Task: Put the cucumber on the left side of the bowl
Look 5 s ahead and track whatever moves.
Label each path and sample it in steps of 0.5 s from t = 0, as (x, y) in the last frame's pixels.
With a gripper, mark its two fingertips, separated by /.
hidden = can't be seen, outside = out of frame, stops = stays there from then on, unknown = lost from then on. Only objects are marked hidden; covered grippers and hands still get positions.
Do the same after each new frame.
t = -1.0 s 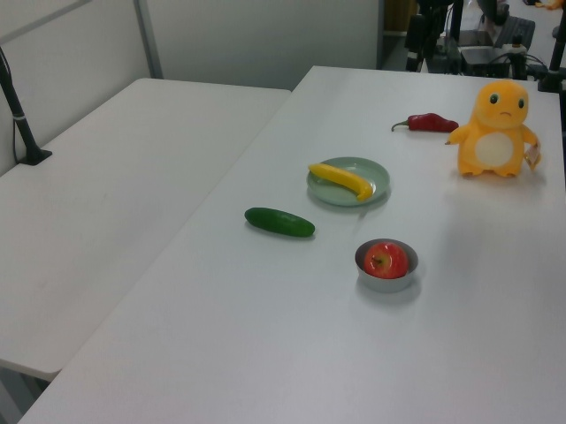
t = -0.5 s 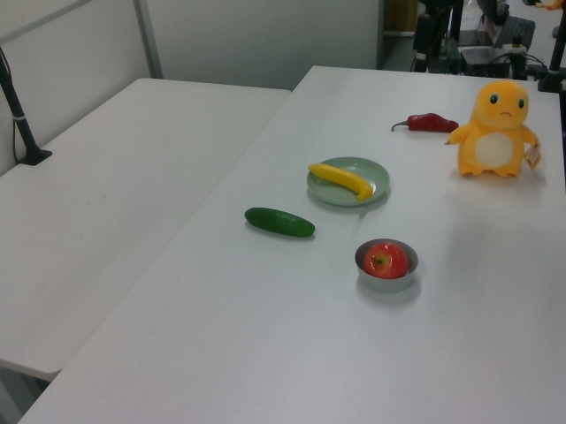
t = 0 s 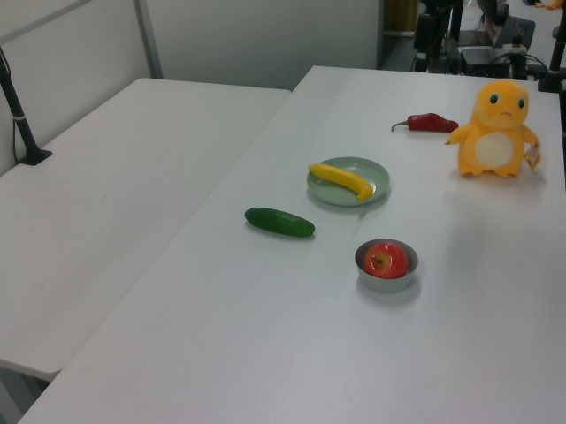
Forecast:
gripper: (433, 58)/(421, 71) (433, 60)/(421, 73) (425, 68)/(412, 81) (391, 87)/(378, 101) (340, 139)/(326, 154) (318, 157)/(303, 173) (298, 187)/(281, 203) (293, 194)/(276, 212) (291, 205)/(275, 224) (288, 214)/(275, 231) (283, 218)/(275, 229)

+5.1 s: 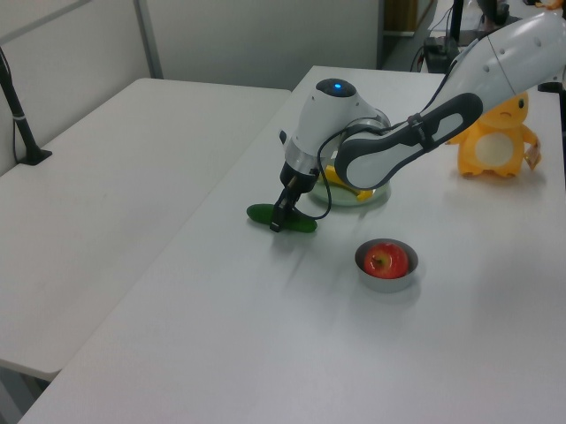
green cucumber: (281, 218) (273, 200) (272, 192) (312, 230) (352, 280) (369, 299) (373, 311) stops
gripper: (283, 218)/(275, 229) (274, 200)/(265, 210) (271, 194)/(262, 204) (309, 231)/(298, 242) (352, 283)/(341, 297) (371, 300)/(360, 316) (376, 297)/(363, 318) (368, 280)/(350, 309) (355, 231)/(340, 261) (398, 145)/(387, 175) (412, 94)/(398, 115)

